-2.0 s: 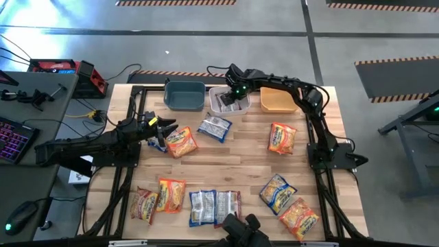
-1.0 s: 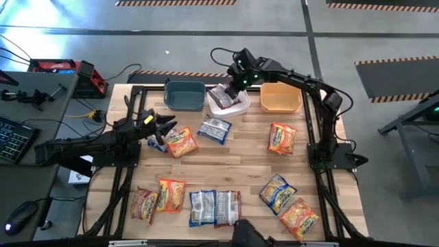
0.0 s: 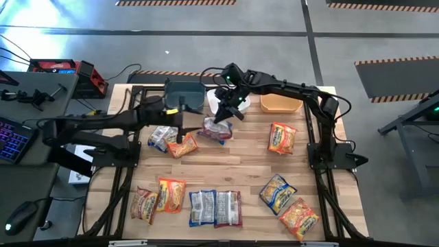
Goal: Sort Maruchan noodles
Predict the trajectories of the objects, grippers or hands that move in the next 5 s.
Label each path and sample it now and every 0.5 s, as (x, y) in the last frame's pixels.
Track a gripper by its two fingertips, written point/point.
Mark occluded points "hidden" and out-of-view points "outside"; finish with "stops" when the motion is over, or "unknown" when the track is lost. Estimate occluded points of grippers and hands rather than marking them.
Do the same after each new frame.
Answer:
maroon noodle packet: (217, 128) (221, 129) (220, 126) (218, 122) (216, 118) (215, 114) (215, 110) (213, 104) (233, 87) (239, 91) (241, 93)
robot's left gripper: (205, 115)/(204, 127) (210, 120)/(208, 132) (211, 118)/(210, 131) (210, 120)/(210, 128) (209, 124)/(209, 127) (207, 113)/(207, 115) (206, 110)/(206, 112) (205, 105)/(205, 110) (199, 99)/(201, 106) stops
robot's right gripper: (214, 123)/(214, 123) (217, 122)/(217, 122) (217, 118)/(217, 118) (213, 117)/(213, 117) (220, 109)/(219, 103) (223, 117)/(222, 104) (216, 115)/(216, 104) (216, 105)/(216, 104) (236, 85)/(237, 84) (241, 91)/(242, 91) (245, 92)/(246, 92)

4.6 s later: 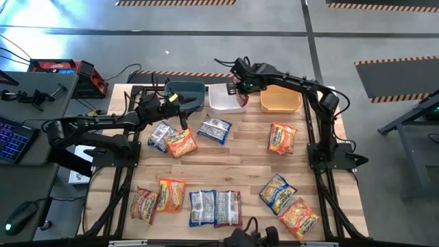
robot's right gripper: (241, 91)/(242, 91) (245, 92)/(246, 92) (240, 93)/(246, 94) (242, 96)/(242, 96) (240, 98)/(241, 98) (241, 94)/(248, 94) (229, 81)/(230, 80) (232, 91)/(232, 91) (243, 91)/(243, 91) (238, 82)/(238, 82) (240, 97)/(240, 97)

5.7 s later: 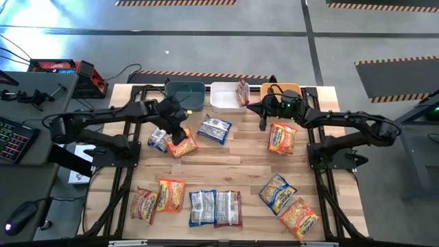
orange noodle packet: (180, 142) (181, 143) (181, 144) (181, 145) (188, 135) (212, 130) (227, 133) (234, 136) (234, 136) (234, 136) (229, 136)
robot's left gripper: (185, 135)/(187, 138) (183, 127)/(188, 134) (183, 135)/(186, 141) (184, 138)/(185, 140) (190, 133)/(190, 133) (212, 122)/(212, 122) (208, 125)/(208, 125) (212, 133)/(215, 136) (211, 132)/(214, 137) (212, 132)/(214, 137) (212, 128)/(215, 133)
robot's right gripper: (247, 107)/(247, 107) (248, 100)/(248, 100) (250, 95)/(250, 95) (250, 96)/(250, 96) (250, 97)/(250, 97) (234, 119)/(235, 113) (226, 126)/(229, 118) (235, 127)/(239, 119) (240, 126)/(245, 121) (236, 130)/(240, 125) (232, 130)/(232, 129)

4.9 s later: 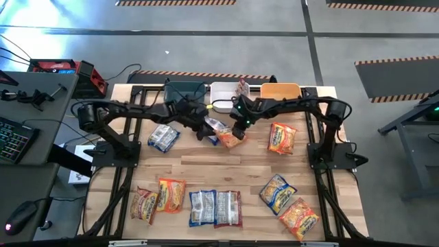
orange noodle packet: (230, 136) (225, 137) (221, 137) (220, 135) (220, 136) (223, 139) (224, 140) (227, 140) (228, 140) (226, 139) (224, 137)
robot's left gripper: (213, 129)/(215, 134) (213, 128)/(214, 135) (212, 129)/(215, 136) (212, 128)/(215, 136) (213, 131)/(215, 139) (216, 133)/(218, 140) (213, 139)/(217, 145) (216, 138)/(220, 143) (219, 135)/(222, 140) (221, 138)/(224, 142) (223, 134)/(224, 136)
robot's right gripper: (233, 130)/(233, 129) (228, 128)/(228, 128) (224, 129)/(224, 129) (220, 130)/(220, 130) (218, 129)/(218, 129) (224, 130)/(224, 130) (241, 141)/(241, 141) (239, 141)/(239, 141) (242, 144)/(242, 144) (237, 143)/(237, 143) (235, 142)/(235, 142)

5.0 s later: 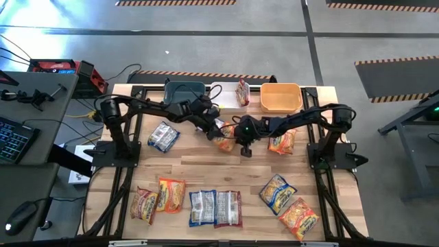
orange noodle packet: (224, 137) (223, 136) (200, 116) (178, 95) (172, 92) stops
robot's left gripper: (223, 134)/(224, 136) (222, 132)/(222, 132) (195, 109)/(195, 109) (174, 88)/(174, 88) (170, 87)/(170, 87) (171, 87)/(171, 87) (171, 86)/(171, 86) (171, 87)/(171, 87) (171, 90)/(172, 91) (168, 88)/(171, 92) (166, 82)/(170, 87)

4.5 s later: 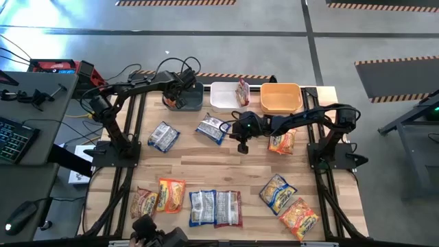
blue and yellow noodle packet: (278, 194) (278, 194) (278, 194) (278, 194) (278, 194) (273, 189) (261, 176) (253, 168) (248, 167) (248, 164) (258, 145)
robot's left gripper: (168, 88)/(171, 92) (166, 82)/(170, 87) (185, 97)/(187, 100) (202, 130)/(202, 130) (205, 129)/(205, 129) stops
robot's right gripper: (230, 137)/(230, 137) (230, 137)/(230, 137) (230, 136)/(230, 136) (231, 146)/(231, 146) (267, 184)/(267, 184) (276, 183)/(276, 183) (250, 168)/(250, 168) (259, 181)/(265, 178) (252, 169)/(259, 168) (252, 162)/(256, 161) (245, 159)/(246, 159)

